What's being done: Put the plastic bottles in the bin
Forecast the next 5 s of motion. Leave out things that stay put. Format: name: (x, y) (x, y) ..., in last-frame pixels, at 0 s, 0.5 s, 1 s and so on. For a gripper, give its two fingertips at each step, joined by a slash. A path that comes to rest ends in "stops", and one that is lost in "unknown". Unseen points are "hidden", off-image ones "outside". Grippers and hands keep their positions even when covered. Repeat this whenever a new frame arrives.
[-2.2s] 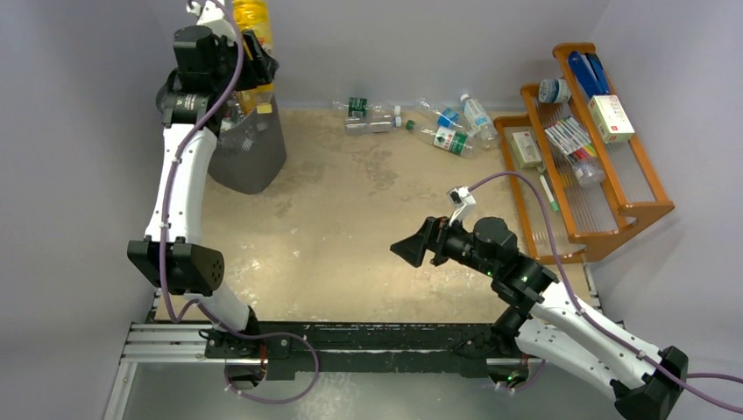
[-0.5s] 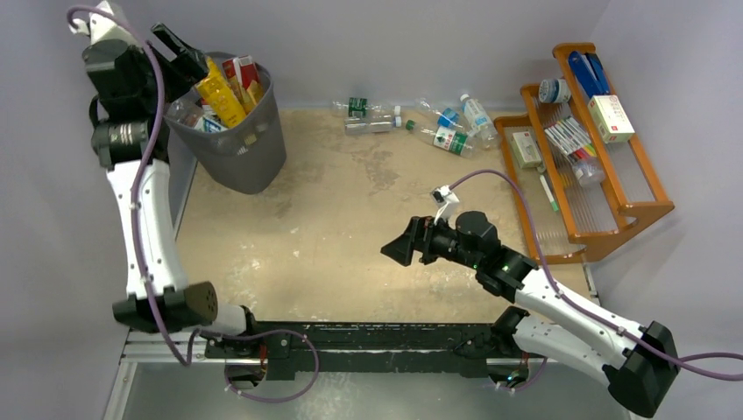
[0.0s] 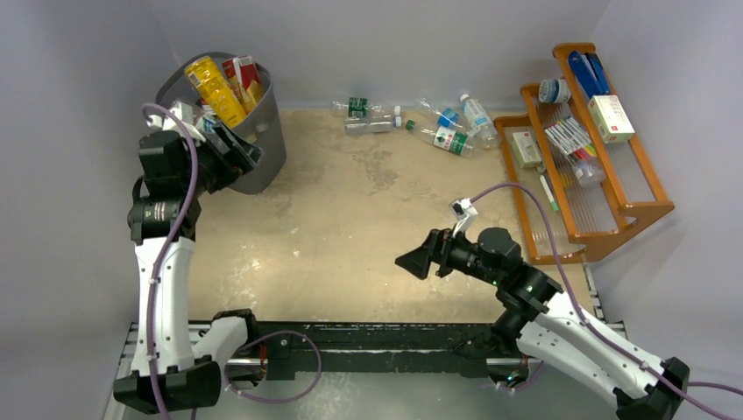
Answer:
green-capped clear bottle: (441, 138) (441, 138) (441, 138) (441, 138) (441, 138) (441, 138) (441, 140) (440, 142) (436, 161) (418, 183) (402, 187)
robot's left gripper: (234, 165)/(260, 149) (234, 173)/(259, 155) (241, 193)/(267, 175) (254, 187)/(279, 170) (305, 185)/(332, 176) (316, 186)/(343, 179) (319, 188)/(345, 181) (327, 195)/(354, 190) (336, 205)/(365, 202) (333, 212)/(362, 208) (333, 219)/(358, 210)
robot's right gripper: (396, 259)/(416, 252) (403, 265)/(421, 256) (398, 260)/(414, 248) (391, 244)/(408, 232) (379, 177)/(410, 173) (413, 121)/(442, 123) (429, 121)/(453, 124) (429, 125)/(452, 127) (427, 165)/(447, 166) (409, 186)/(429, 185) (401, 204)/(416, 202)

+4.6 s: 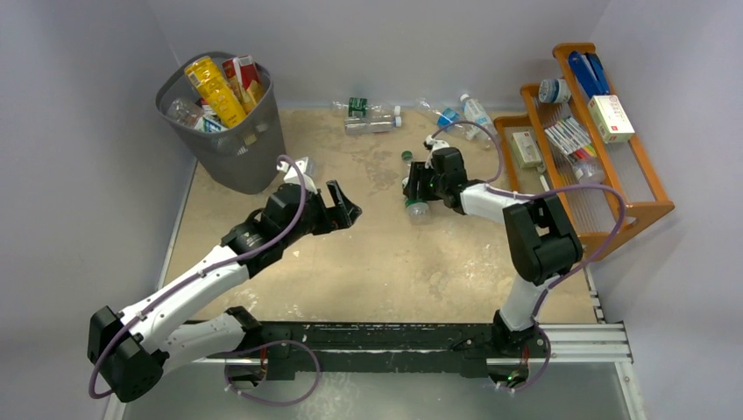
green-capped clear bottle: (413, 188) (398, 186) (379, 199) (363, 217) (358, 224) (356, 225) (315, 164) (261, 104) (225, 77) (219, 79) (232, 92)
robot's left gripper: (331, 215)/(360, 209) (339, 219)/(362, 209) (349, 207)/(366, 195) (346, 205)/(362, 193) (351, 206)/(359, 200) (347, 207)/(358, 202) (313, 153)/(327, 147) (237, 83)/(252, 73) (186, 53)/(201, 40) (179, 63)/(206, 44) (178, 60)/(207, 40)
robot's right gripper: (406, 191)/(423, 191) (397, 198)/(412, 196) (374, 211)/(386, 205) (359, 227)/(369, 220) (356, 230)/(367, 224) (355, 233)/(375, 220) (375, 234)/(397, 221) (379, 257)/(400, 246) (379, 260)/(399, 249) (373, 261)/(394, 252) (372, 261)/(393, 251)

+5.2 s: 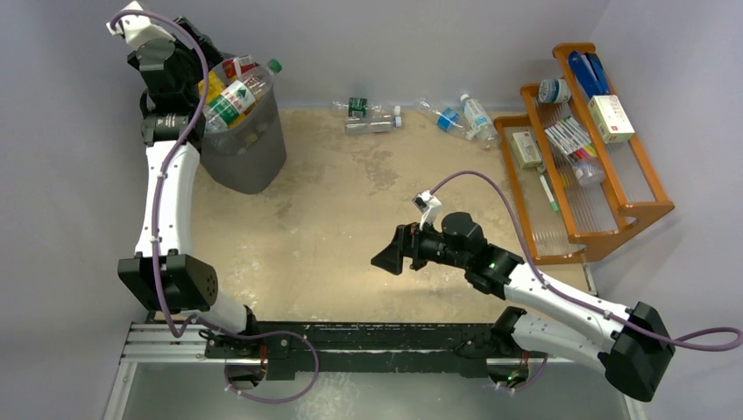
clear bottle with blue label: (445, 117) (445, 117) (445, 117) (445, 117) (444, 118) (443, 120) (437, 134) (391, 160) (352, 184) (336, 191) (289, 133)
robot's left gripper: (177, 59)/(206, 38) (194, 84)/(222, 64) (225, 84)/(253, 69) (287, 147)/(315, 137) (301, 160)/(328, 153) (307, 161)/(334, 155) (310, 163)/(338, 157) (318, 170)/(341, 159) (314, 168)/(330, 153) (316, 171)/(326, 161) (316, 147)/(326, 140)
robot's right gripper: (372, 260)/(392, 251) (371, 261)/(392, 252) (388, 175)/(415, 174) (434, 105)/(463, 108) (436, 108)/(462, 108) (434, 117)/(457, 116) (435, 140)/(448, 139) (397, 159)/(411, 156) (351, 202)/(363, 195) (335, 211)/(348, 203) (329, 220)/(353, 205)

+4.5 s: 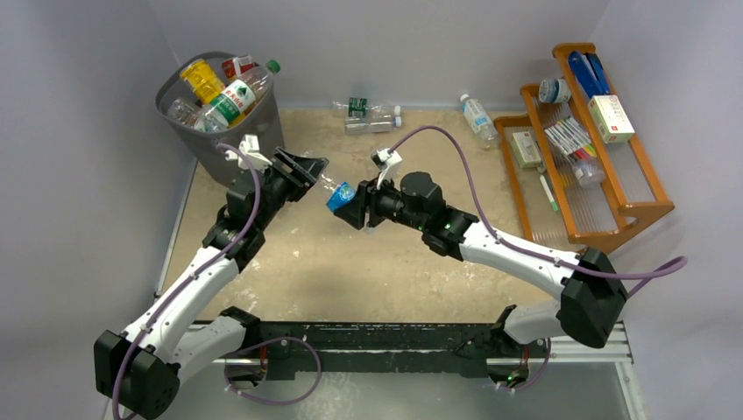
clear bottle with blue label: (337, 191) (290, 133) (240, 77) (164, 67) (149, 71) (154, 79) (159, 85) stops
robot's left gripper: (316, 171)/(326, 161) (317, 148)/(327, 142) (209, 50)/(222, 41) (109, 42)/(122, 27) (88, 48)/(98, 32) (100, 63)/(109, 47) (118, 71)/(127, 56) (128, 87)/(146, 63) (102, 98)/(124, 65) (110, 74)/(135, 42) (262, 122)/(292, 108)
robot's right gripper: (335, 211)/(348, 203) (329, 220)/(353, 205) (343, 224)/(367, 208) (354, 256)/(376, 239) (354, 274)/(373, 257) (350, 278)/(367, 260) (349, 279)/(366, 263) (347, 277)/(364, 261) (348, 276)/(367, 261) (343, 259)/(364, 244) (382, 167)/(409, 164)

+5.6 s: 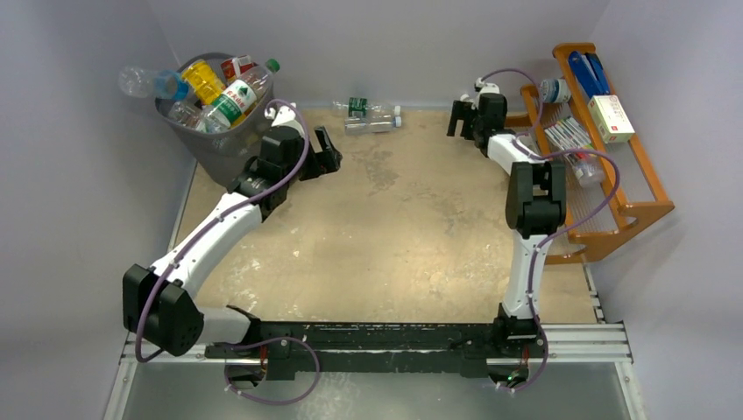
clear bottle with white and pale blue label: (479, 121) (479, 121) (478, 121) (472, 126) (433, 152) (380, 189) (345, 219) (325, 201) (313, 137) (225, 47) (201, 40)
robot's left gripper: (310, 162)/(340, 155) (333, 168)/(362, 165) (337, 172)/(367, 170) (334, 172)/(364, 170) (319, 183)/(349, 179) (320, 202)/(341, 191) (317, 198)/(334, 185) (319, 195)/(329, 188) (289, 106)/(307, 98) (167, 16)/(187, 3) outside
robot's right gripper: (449, 127)/(478, 129) (458, 120)/(488, 119) (473, 120)/(502, 120) (472, 129)/(488, 129) (427, 149)/(441, 147) (382, 205)/(392, 200) (339, 229)/(349, 222) (332, 232)/(342, 224) (333, 228)/(354, 212) (340, 240)/(361, 223) (340, 257)/(357, 243)

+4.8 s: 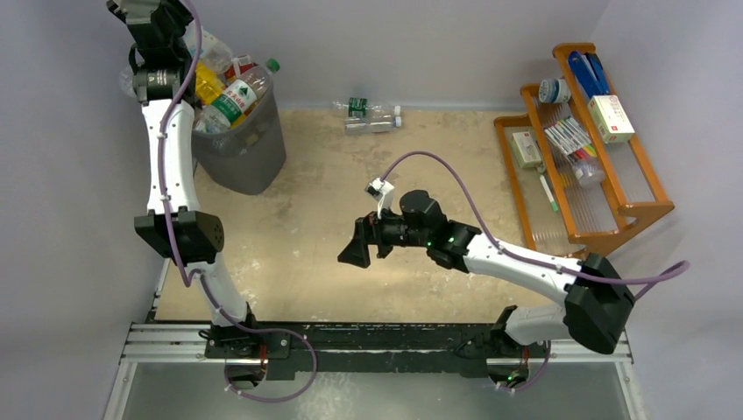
clear bottle with white and pale blue label: (204, 43) (195, 35) (192, 42) (189, 49) (186, 56) (183, 59) stops
robot's left gripper: (149, 7)/outside outside (159, 15)/(177, 6) (167, 22)/(186, 14) (167, 29)/(191, 19) (149, 20)/(177, 6) (109, 0)/outside (102, 7)/outside (202, 41)/(230, 25) (308, 115)/(336, 110) (326, 159)/(354, 157)
robot's right gripper: (339, 256)/(358, 240) (339, 260)/(353, 246) (343, 265)/(356, 251) (343, 265)/(356, 251) (342, 265)/(355, 252) (342, 265)/(355, 252) (344, 262)/(358, 248) (345, 258)/(360, 245) (380, 154)/(399, 151) (403, 113)/(422, 115) (399, 120)/(411, 123)

